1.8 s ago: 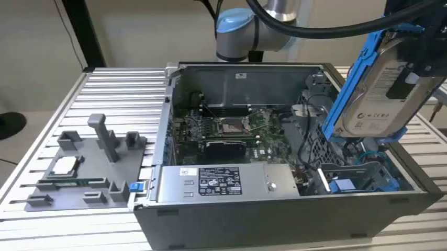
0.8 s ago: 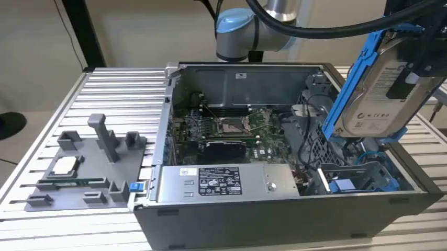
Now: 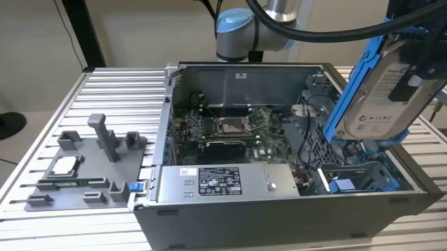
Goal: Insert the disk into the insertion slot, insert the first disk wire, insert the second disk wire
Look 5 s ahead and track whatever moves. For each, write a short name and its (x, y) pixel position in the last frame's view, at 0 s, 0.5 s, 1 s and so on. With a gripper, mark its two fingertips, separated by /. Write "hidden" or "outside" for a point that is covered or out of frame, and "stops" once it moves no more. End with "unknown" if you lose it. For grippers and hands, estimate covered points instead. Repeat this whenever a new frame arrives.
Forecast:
hard disk in blue caddy: (388, 88) (390, 92) (392, 95) (394, 99) (396, 102) (396, 103) (396, 104) (396, 105) (396, 105) (395, 106) (394, 108)
gripper: (390, 92)/(390, 92) (393, 97)/(393, 97) (396, 102)/(396, 102) (398, 105)/(398, 105) (399, 107)/(399, 107) (399, 107)/(399, 107) (399, 108)/(399, 108) (399, 109)/(399, 109) (398, 109)/(398, 109) stops

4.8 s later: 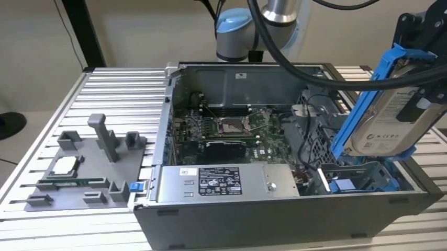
hard disk in blue caddy: (395, 107) (392, 110) (391, 112) (391, 113) (390, 113) (388, 116) (385, 120) (383, 122) stops
gripper: (398, 111)/(398, 111) (396, 114)/(396, 114) (395, 116)/(395, 116) (395, 117)/(395, 117) (394, 117)/(394, 117) (392, 120)/(392, 120) (390, 124)/(390, 124) (387, 125)/(387, 125) stops

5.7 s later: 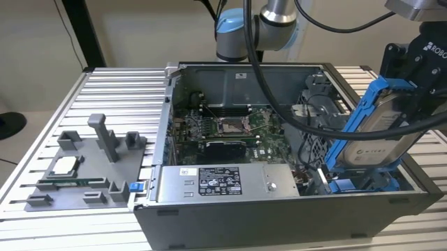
hard disk in blue caddy: (381, 126) (380, 126) (379, 126) (379, 127) (378, 129) (376, 132) (375, 135) (373, 138) (371, 141) (370, 144) (368, 146)
gripper: (385, 129)/(385, 129) (383, 128)/(383, 128) (383, 128)/(383, 128) (383, 128)/(383, 128) (382, 130)/(382, 130) (382, 131)/(382, 131) (380, 134)/(380, 134) (379, 137)/(379, 137) (378, 139)/(378, 139) (377, 141)/(377, 141) (374, 144)/(374, 144)

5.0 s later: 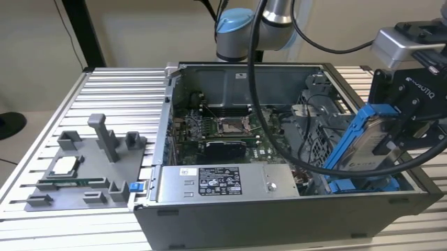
hard disk in blue caddy: (368, 146) (366, 150) (364, 153) (362, 157) (356, 166) (350, 176) (344, 186) (341, 192) stops
gripper: (374, 144)/(374, 144) (372, 148)/(372, 148) (369, 152)/(369, 152) (367, 154)/(367, 154) (367, 154)/(367, 154) (358, 130)/(388, 173) (360, 126)/(391, 169) (363, 119)/(396, 163) (358, 115)/(389, 157) (354, 111)/(383, 152) (352, 110)/(381, 150)

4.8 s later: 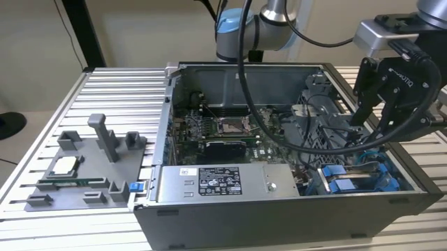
gripper: (352, 110)/(382, 150) (351, 110)/(380, 150) (351, 110)/(380, 150) (350, 110)/(379, 150) (350, 111)/(378, 151) (349, 111)/(377, 151) (348, 111)/(375, 151) stops

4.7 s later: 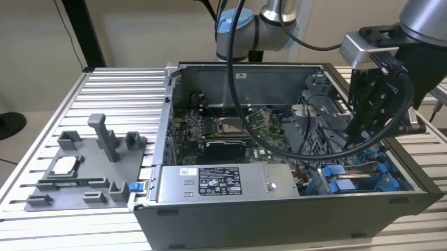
gripper: (345, 112)/(371, 152) (345, 112)/(371, 152) (345, 112)/(371, 152) (354, 135)/(354, 135) (354, 135)/(354, 135) (354, 136)/(354, 136) (355, 138)/(355, 138) (357, 139)/(357, 139) stops

